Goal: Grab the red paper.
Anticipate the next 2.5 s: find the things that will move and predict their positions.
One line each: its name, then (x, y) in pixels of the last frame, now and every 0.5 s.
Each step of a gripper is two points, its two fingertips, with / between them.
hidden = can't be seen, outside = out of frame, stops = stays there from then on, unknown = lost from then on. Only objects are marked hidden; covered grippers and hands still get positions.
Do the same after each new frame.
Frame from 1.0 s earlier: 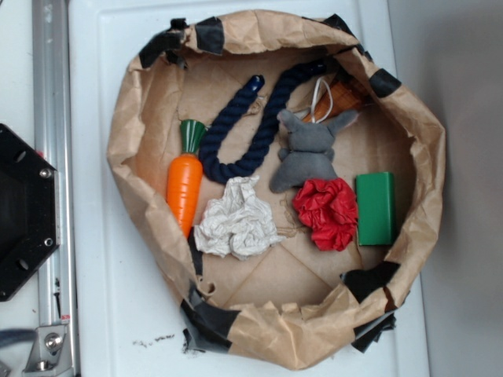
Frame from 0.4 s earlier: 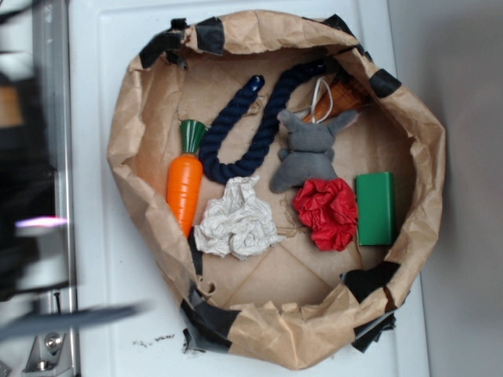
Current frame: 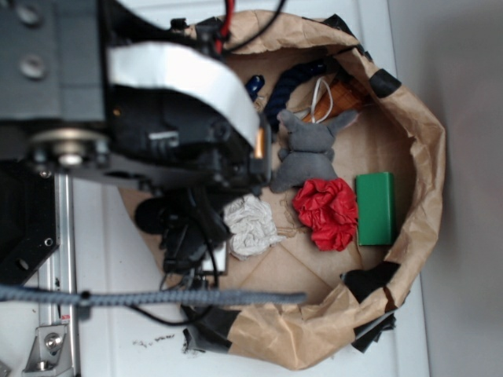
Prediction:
crumpled red paper: (326, 213) (326, 213) (326, 213) (326, 213) (337, 215) (341, 194)
robot's right gripper: (218, 150)/(212, 248) (270, 155)/(246, 230) (342, 165)/(314, 240) (336, 189)/(303, 258) (359, 205)/(328, 258) (346, 183)/(327, 240)

